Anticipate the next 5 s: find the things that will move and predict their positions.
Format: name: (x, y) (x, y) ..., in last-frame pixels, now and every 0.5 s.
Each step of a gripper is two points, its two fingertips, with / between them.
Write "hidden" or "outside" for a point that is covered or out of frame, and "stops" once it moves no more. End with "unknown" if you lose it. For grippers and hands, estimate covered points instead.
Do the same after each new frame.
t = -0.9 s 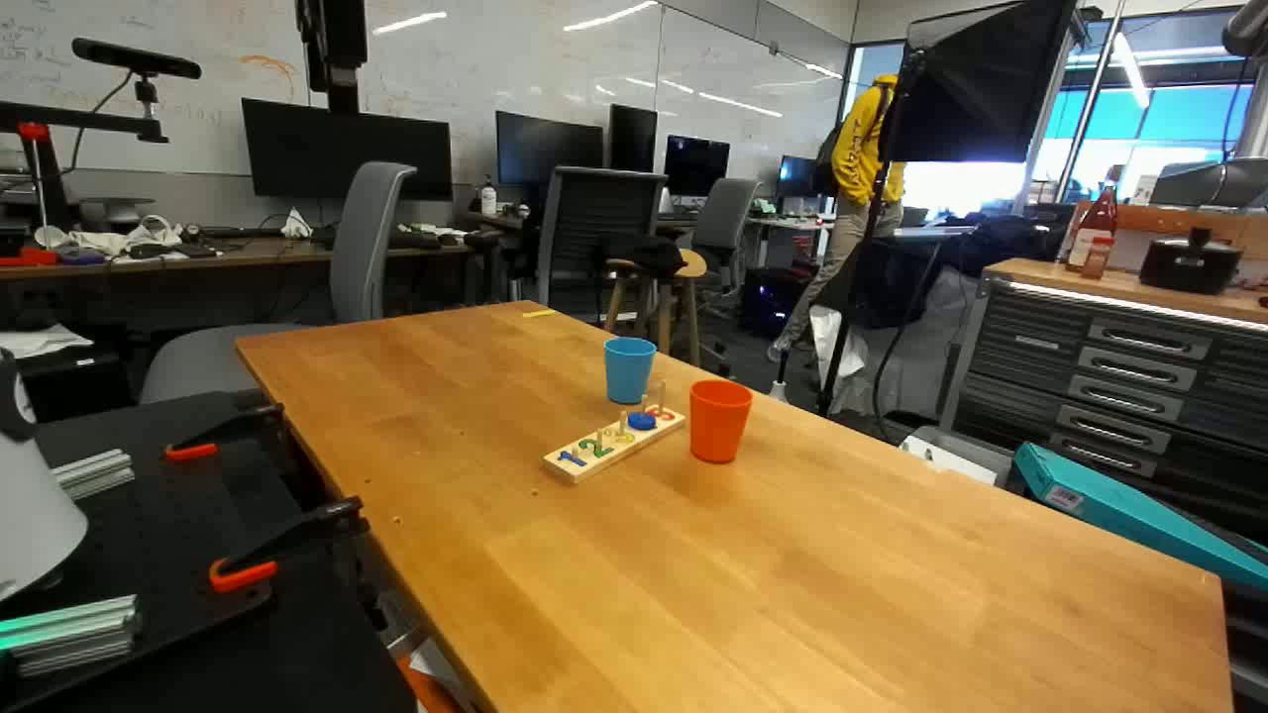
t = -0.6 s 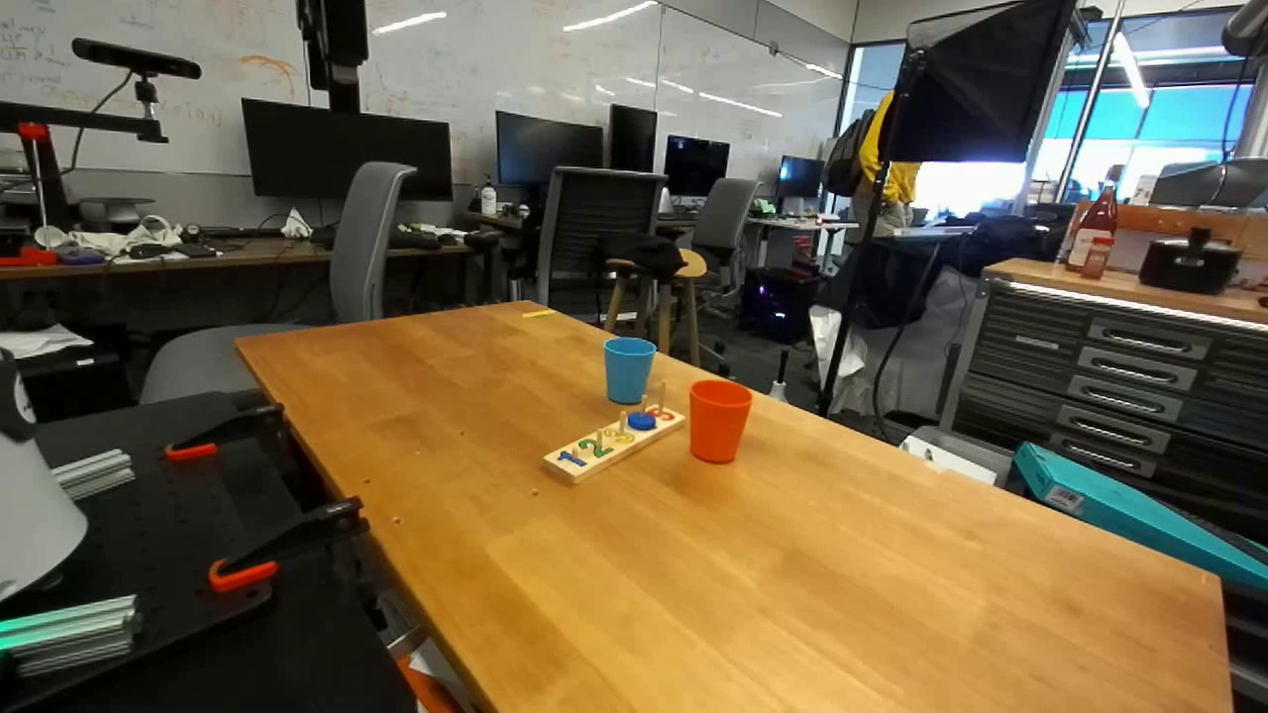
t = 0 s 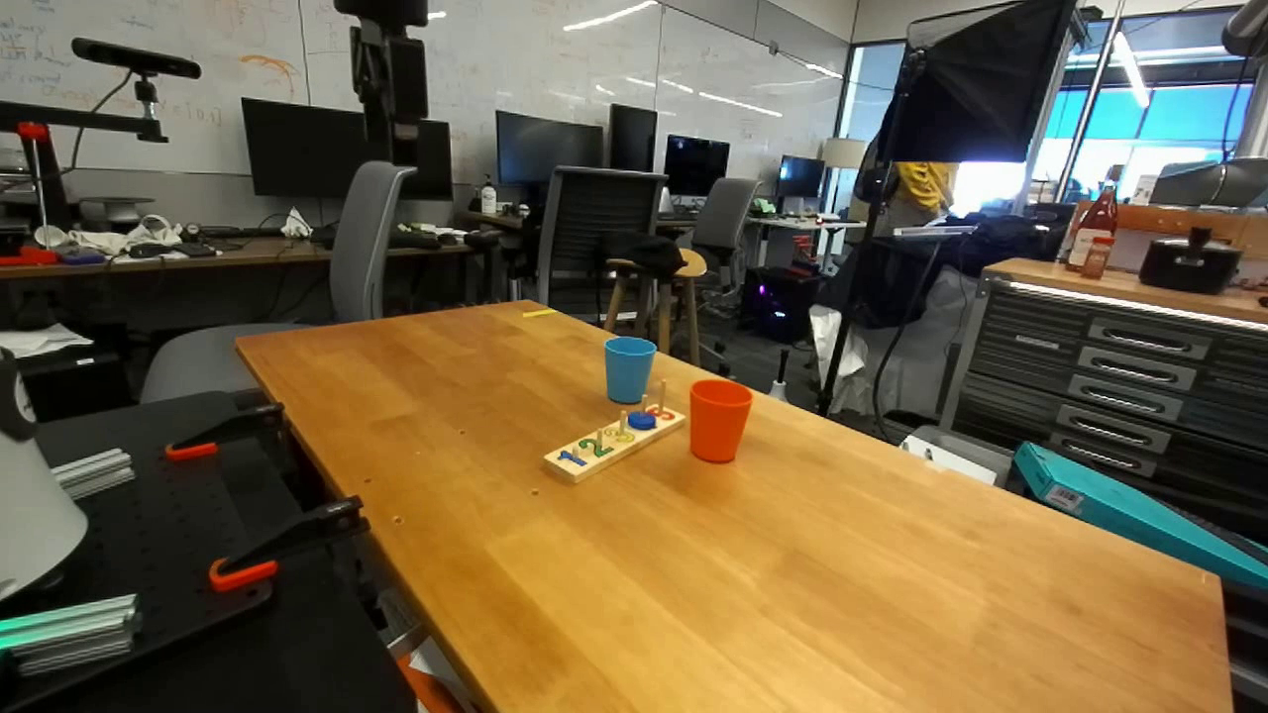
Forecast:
blue plastic cup: (628, 370) (628, 370) (628, 370) (628, 370) (628, 370) (629, 370) (644, 357) (682, 309) (732, 292) (728, 328) (720, 343)
gripper: (405, 166)/(379, 148) (499, 211)/(472, 194) (592, 250)/(566, 232) (646, 311)/(620, 292) (640, 345)/(615, 326) (630, 353)/(616, 341) (632, 353)/(631, 352) (672, 302)/(671, 301) (730, 267)/(729, 266) (728, 314)/(727, 313) (715, 328)/(714, 328)

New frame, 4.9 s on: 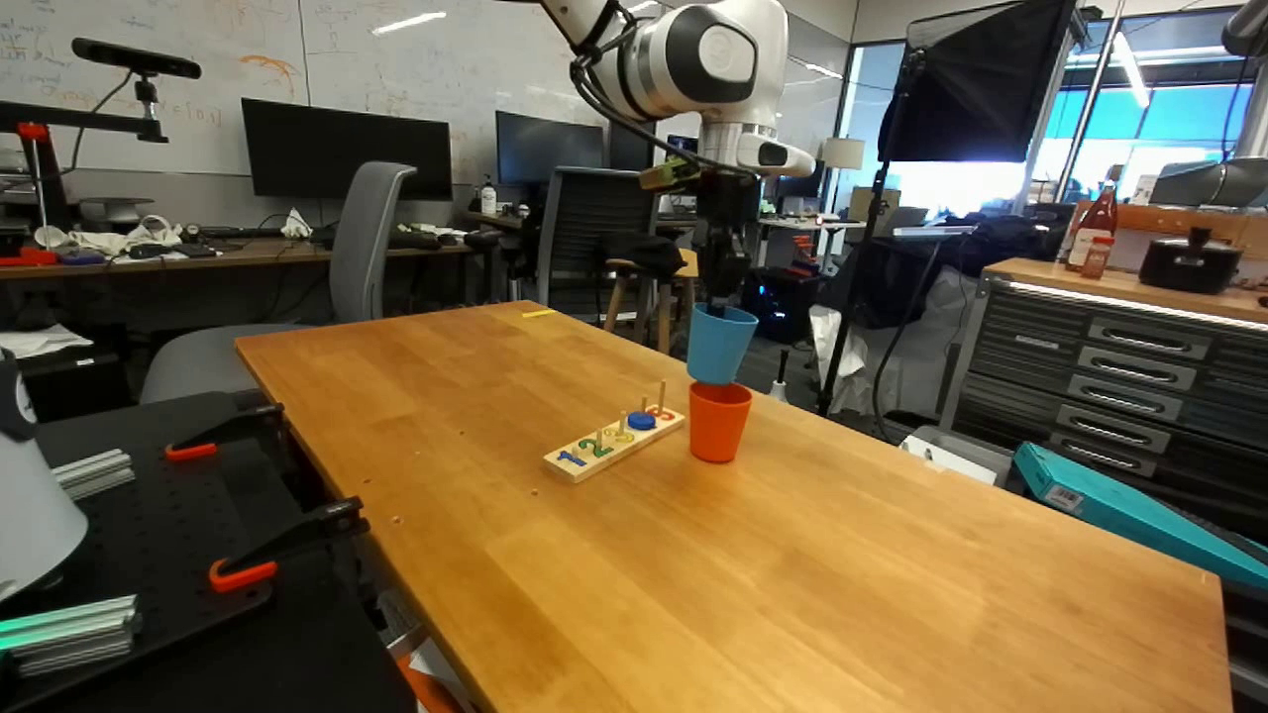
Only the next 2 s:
blue plastic cup: (719, 343) (721, 343) (728, 343) (720, 398) (719, 404)
gripper: (715, 328)/(714, 327) (718, 328)/(717, 327) (726, 327)/(726, 326) (733, 333)/(729, 328) (705, 319)/(693, 305)

